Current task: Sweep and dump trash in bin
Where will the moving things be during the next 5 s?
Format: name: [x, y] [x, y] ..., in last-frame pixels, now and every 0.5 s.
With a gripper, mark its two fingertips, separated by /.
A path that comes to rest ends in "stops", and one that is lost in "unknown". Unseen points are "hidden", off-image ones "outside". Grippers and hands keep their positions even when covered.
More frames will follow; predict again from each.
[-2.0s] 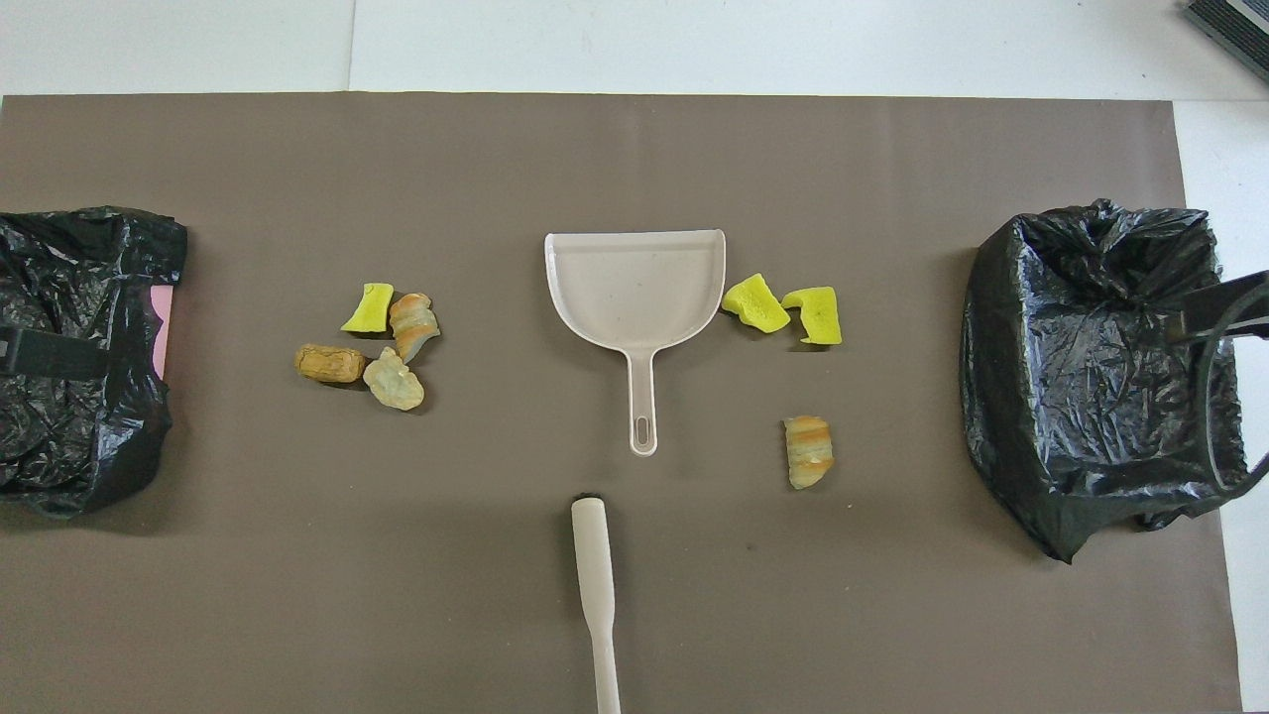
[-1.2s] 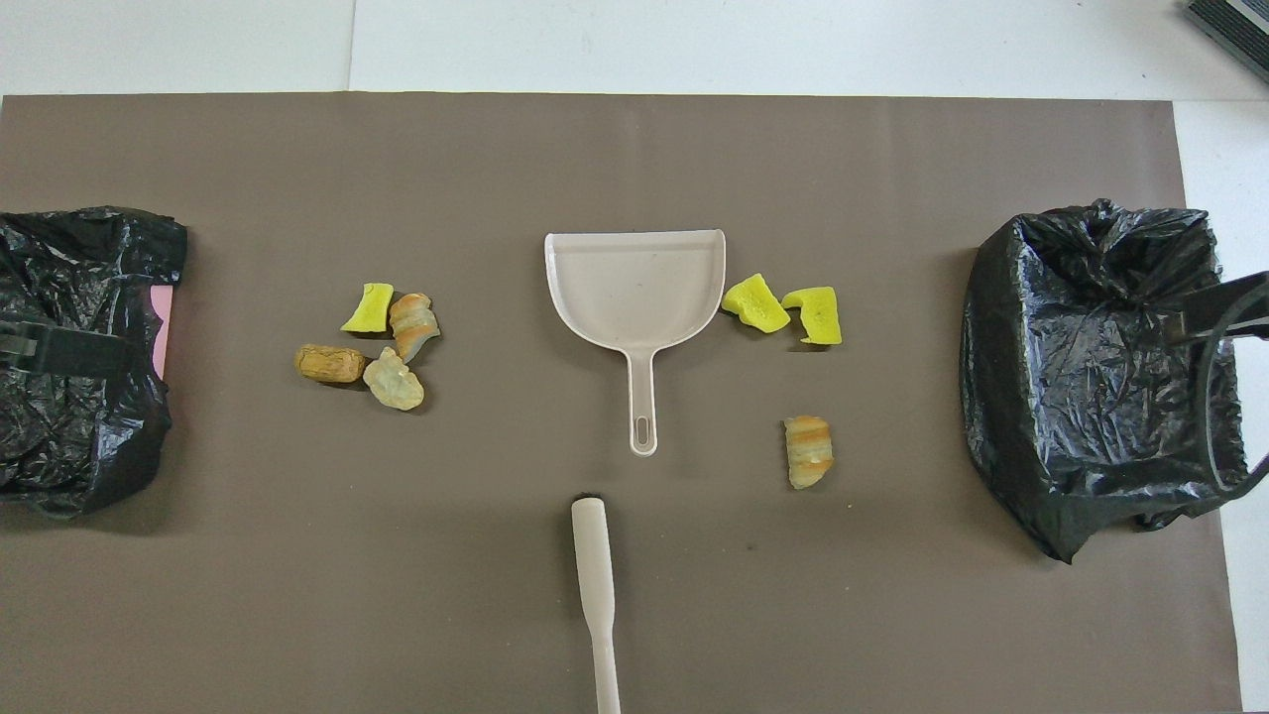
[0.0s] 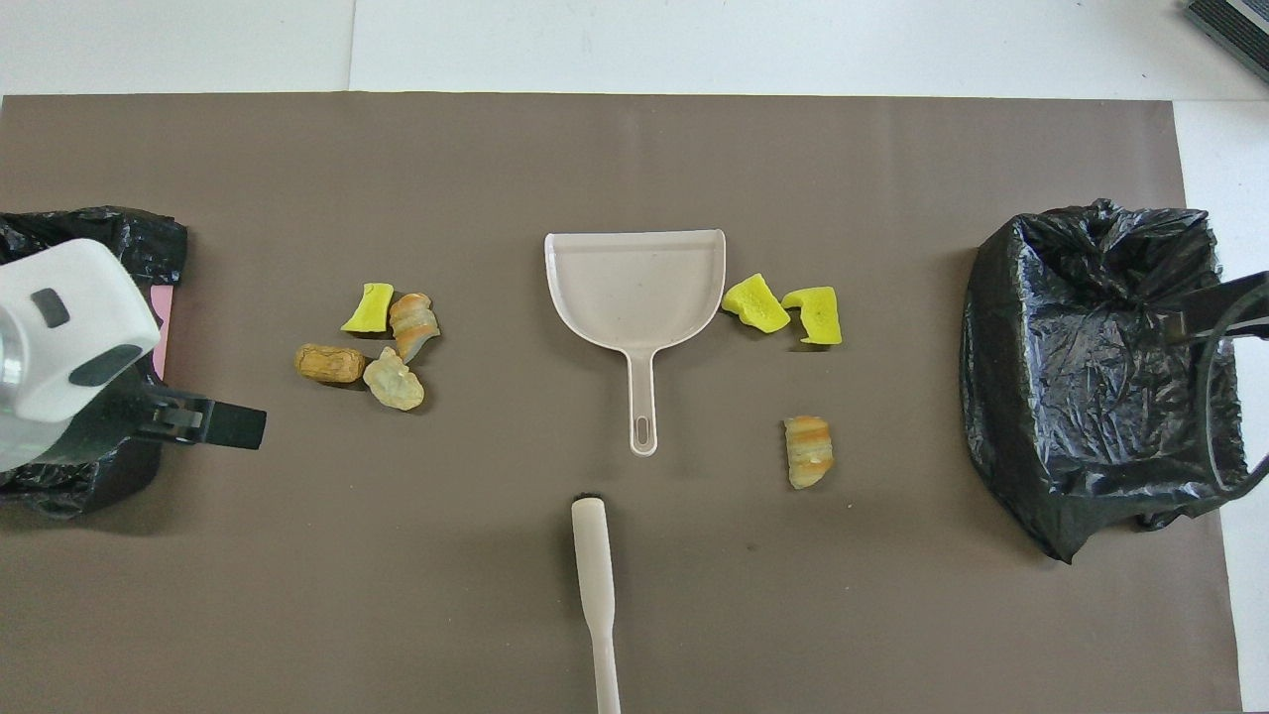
beige dustpan: [637, 305] [637, 305] [637, 305] [637, 305] [637, 305] [637, 305] [637, 305] [637, 305] [637, 304] [633, 305] [599, 307]
beige hand brush: [597, 605] [597, 605] [597, 605] [597, 605] [597, 605] [597, 605] [571, 601] [530, 596] [415, 532] [343, 474] [196, 359]
robot's left gripper: [361, 471]/[259, 456] [524, 557]/[430, 552] [605, 640]/[523, 636] [637, 670]/[559, 665] [639, 676]/[564, 672] [618, 668]/[589, 668] [587, 663]/[566, 664] [517, 658]/[494, 657] [402, 578]/[377, 578] [262, 450]/[236, 451] [187, 391]/[163, 392]
robot's right gripper: outside/[1180, 333] [1203, 342]/[1091, 348] [1013, 296]/[917, 311] [824, 297]/[744, 306] [764, 329]/[684, 334] [739, 348]/[659, 351] [685, 382]/[612, 383] [683, 389]/[615, 390] [657, 396]/[628, 397] [639, 400]/[615, 406] [681, 380]/[665, 399]

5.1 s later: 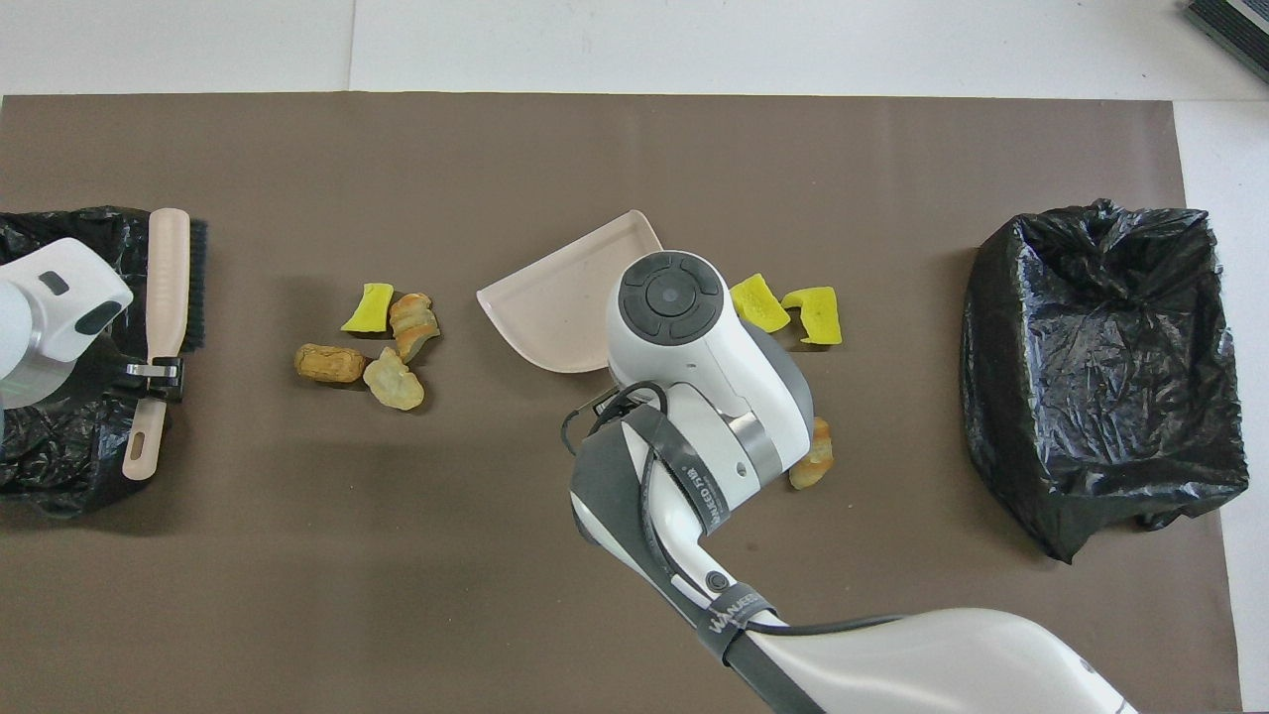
beige dustpan: [591, 307] [582, 344] [588, 363] [589, 367] [592, 361] [597, 356] [602, 351] [762, 328] [977, 298] [1100, 308] [1152, 330]
beige hand brush: [163, 333] [253, 358] [329, 374] [451, 402] [512, 415] [454, 420] [440, 459] [489, 512] [554, 567] [579, 582] [589, 585]
yellow-green sponge piece: [369, 309] [376, 308] [390, 306] [499, 328] [564, 338] [572, 336] [573, 331] [724, 306] [929, 275] [1042, 287] [1084, 309]
striped croissant piece: [412, 323] [421, 323] [435, 323] [544, 338] [602, 338] [617, 334] [626, 329] [780, 304] [986, 272] [1098, 280] [1141, 297]
brown nugget: [329, 363] [351, 364] [389, 367] [508, 375] [574, 377] [589, 372] [594, 368] [748, 345] [956, 316] [1071, 326] [1117, 346]
pale pastry piece: [393, 381] [409, 386] [439, 395] [506, 417] [562, 419] [578, 414] [583, 411] [740, 391] [951, 365] [1071, 377] [1119, 396]
robot's left gripper: [204, 396]/[181, 397] [275, 429]/[254, 429] [389, 431]/[369, 430] [499, 466]/[479, 463] [495, 467]/[474, 465] [444, 510]/[420, 513] [494, 622]/[469, 623] [569, 650]/[546, 652] [590, 633]/[569, 636] [606, 626]/[551, 632] [571, 515]/[497, 535]
robot's right gripper: [686, 376]/[672, 396] [699, 379]/[693, 403] [698, 376]/[692, 400] [700, 378]/[695, 402] [707, 370]/[701, 394] [716, 361]/[710, 385] [799, 339]/[796, 366] [924, 303]/[923, 330] [1121, 275]/[1121, 303] outside outside

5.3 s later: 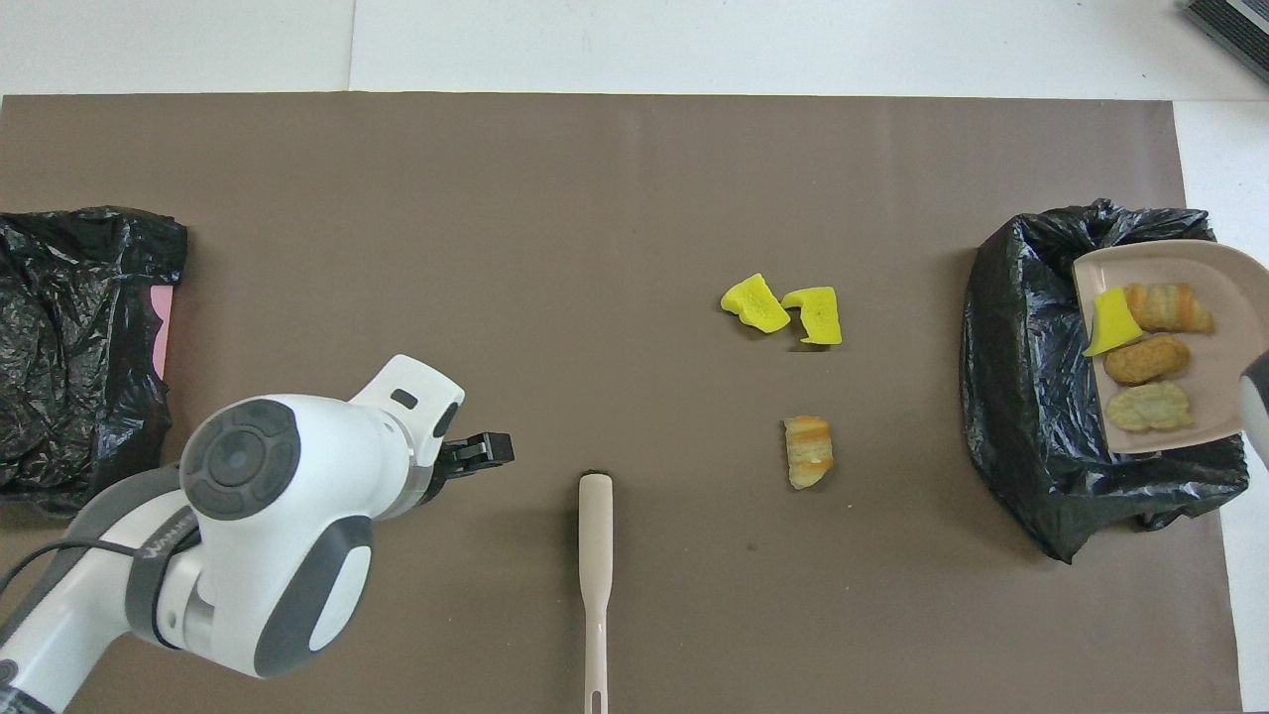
beige dustpan: [1186, 343] [1195, 345] [1209, 362] [1223, 380] [1211, 359] [1089, 339] [998, 320] [844, 289] [717, 269] [662, 279] [587, 282]
yellow-green sponge piece: [1110, 323] [1068, 329] [1064, 319] [1061, 308] [1052, 315] hidden hidden hidden [1051, 315] stops
striped croissant piece: [1168, 307] [1135, 311] [1110, 301] [1086, 290] [1079, 295] hidden [1079, 296] stops
brown nugget: [1146, 359] [1162, 359] [1112, 380] [1062, 401] [1057, 395] hidden [1057, 395] stops
pale pastry piece: [1150, 409] [1166, 409] [1176, 428] [1187, 447] [1102, 419] hidden [1095, 416] stops
robot's left gripper: [494, 454]/[418, 476] [354, 420]/[275, 431] [258, 393]/[164, 402] [144, 388]/[29, 397] [115, 365]/outside [131, 338]/[10, 338] [171, 310]/[51, 303] [140, 290]/[16, 290] [116, 291]/outside [109, 295]/outside [108, 303]/outside
robot's right gripper: outside outside outside outside outside [1259, 316]/[1258, 349] [1043, 330]/[1033, 357] [890, 352]/[869, 367] [737, 377]/[712, 383] [610, 383]/[586, 384] [615, 379]/[554, 380]

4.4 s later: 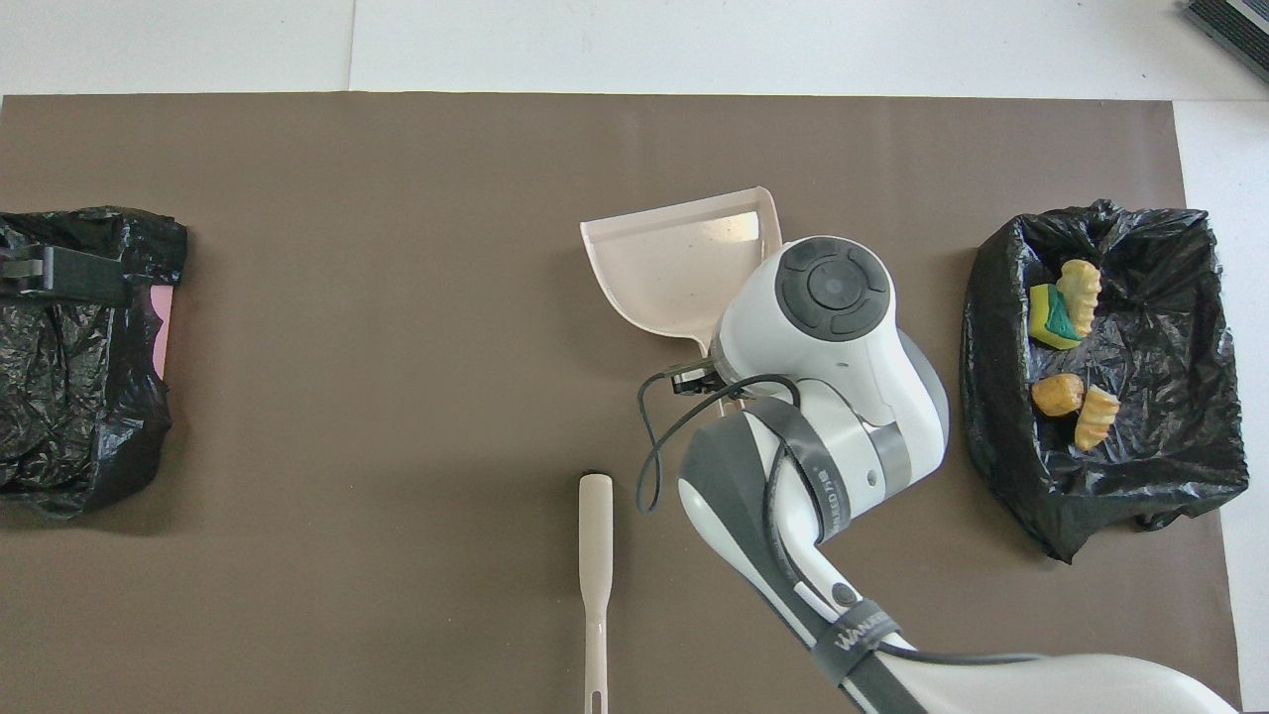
beige dustpan: [688, 278] [589, 282] [587, 282] [587, 282] [587, 282] [587, 282] [587, 282] [582, 282] [570, 283] [536, 269] [501, 268]
beige hand brush: [595, 587] [595, 587] [595, 587] [595, 587] [595, 587] [595, 587] [595, 587] [611, 585] [662, 570] [772, 505] [813, 488]
robot's left gripper: [107, 292]/outside [108, 303]/outside [114, 306]/outside [241, 253]/[134, 255] [502, 266]/[414, 279] [594, 341]/[520, 349] [606, 364]/[533, 370] [601, 370]/[541, 376] [581, 378]/[555, 379] [488, 363]/[463, 354] [364, 372]/[348, 350]
robot's right gripper: [628, 386]/[603, 387] [606, 375]/[562, 374] [629, 440]/[550, 442] [643, 558]/[561, 562] [647, 592]/[572, 595] [632, 611]/[557, 613] [624, 644]/[568, 644] [622, 655]/[600, 655] [677, 634]/[655, 631] [773, 556]/[751, 552] [859, 537]/[837, 535]

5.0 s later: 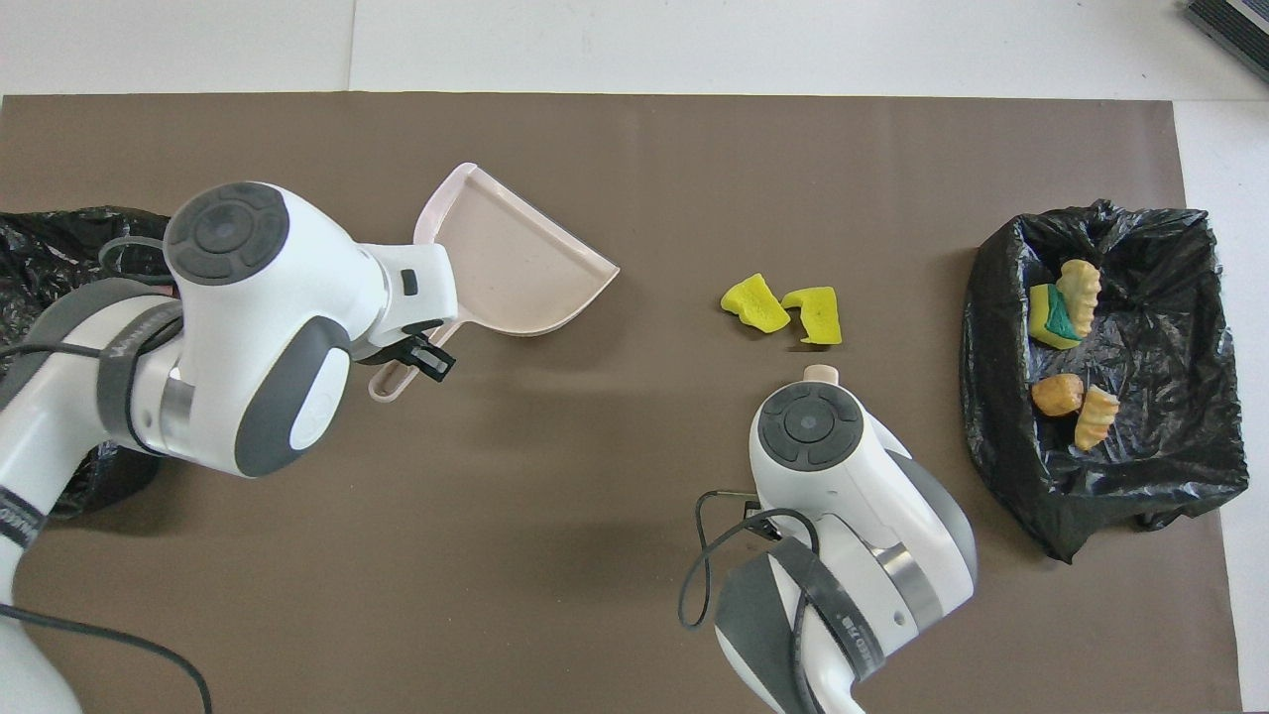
beige dustpan: [500, 268] [504, 330] [514, 379] [531, 384] [526, 382] [524, 380] [529, 374] [533, 369] stops
beige hand brush: [815, 488] [833, 490] [812, 490] [689, 483] [644, 451] [694, 389] [791, 352] [878, 323] [754, 367] [641, 406] [607, 413]
yellow-green sponge piece: [754, 303] [754, 303] [754, 303] [754, 303] [754, 303] hidden hidden [754, 303] [678, 322] [576, 353] [544, 357]
yellow-green sponge piece: [815, 313] [815, 313] [815, 313] [815, 313] [815, 313] [815, 313] hidden [843, 309] [718, 358] [606, 400] [569, 408]
striped croissant piece: hidden hidden [771, 451] [650, 448] [617, 426] [624, 402] [636, 390] [640, 383] [640, 383] [565, 406] [533, 403]
robot's left gripper: [362, 375]/[347, 352] [413, 430]/[403, 405] [426, 438]/[417, 414] [423, 438]/[414, 414] [422, 438]/[412, 414] [423, 437]/[413, 413] [430, 435]/[418, 413] [437, 430]/[425, 408] stops
robot's right gripper: [862, 538]/[840, 535] [845, 550]/[824, 549] [754, 544]/[734, 547] [653, 531]/[633, 535] [624, 481]/[602, 484] [737, 430]/[715, 432] [867, 378]/[846, 381] [892, 376]/[873, 382] [784, 414]/[766, 421] [671, 462]/[653, 470] [662, 462]/[643, 469]

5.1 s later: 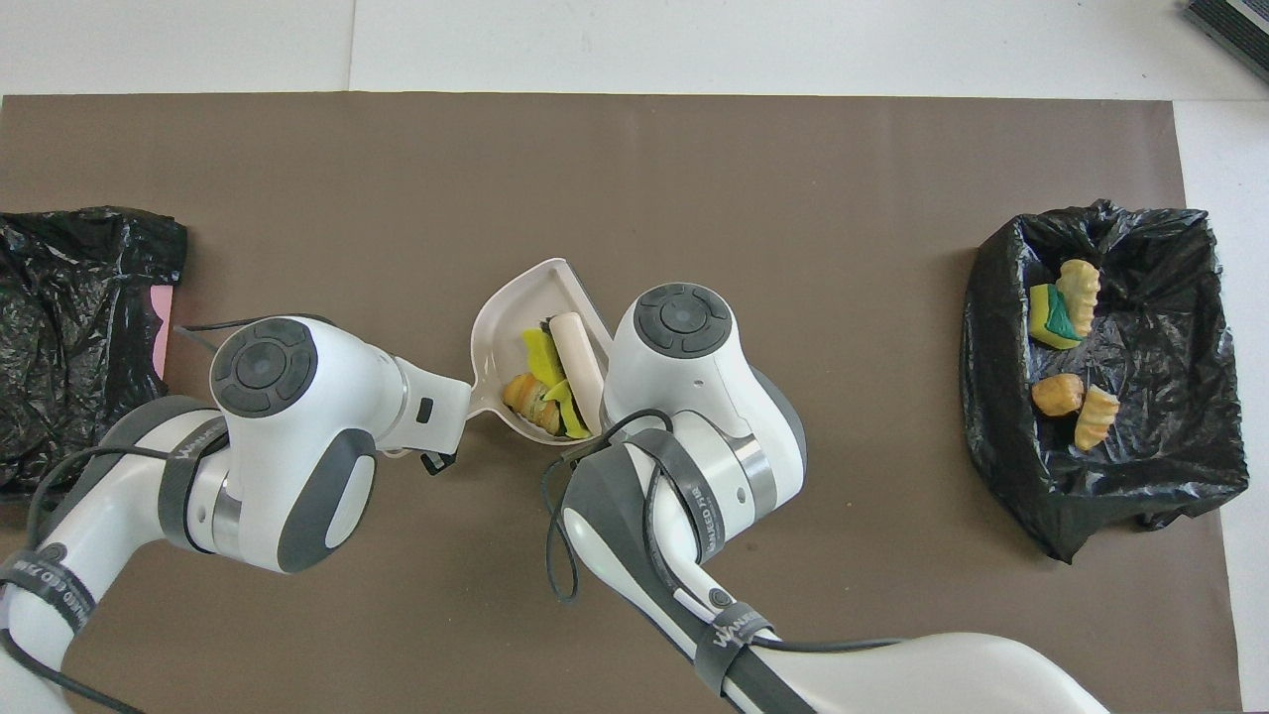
beige dustpan: [535, 365] [535, 340] [490, 278] [187, 231] [39, 274] [8, 335] hidden hidden [10, 317] [57, 216] [92, 162]
beige hand brush: [603, 413] [706, 385] [725, 423] [597, 520] [578, 566] stops
yellow-green sponge piece: [541, 357] [567, 322] [516, 255] [217, 196] [26, 242] hidden [6, 325] [3, 332] hidden [6, 329] [6, 329]
yellow-green sponge piece: [565, 409] [588, 372] [547, 300] [262, 230] [65, 294] [7, 353] [41, 368] stops
striped croissant piece: [529, 401] [537, 379] [499, 318] [218, 267] [34, 322] hidden [12, 407] [15, 412] [48, 435] [60, 442] [60, 442]
robot's left gripper: [448, 425]/[434, 405] [431, 393]/[414, 375] [329, 350]/[307, 334] [89, 343]/[60, 332] outside outside outside outside outside outside [117, 271]/[83, 255]
robot's right gripper: [687, 451]/[668, 457] [767, 458]/[746, 465] [718, 522]/[696, 527] [621, 584]/[598, 587] [593, 628]/[572, 631] [596, 631]/[568, 633] [626, 583]/[544, 589] [710, 471]/[622, 485] [824, 380]/[737, 412] [1004, 308]/[916, 339] [1117, 291]/[1022, 311]

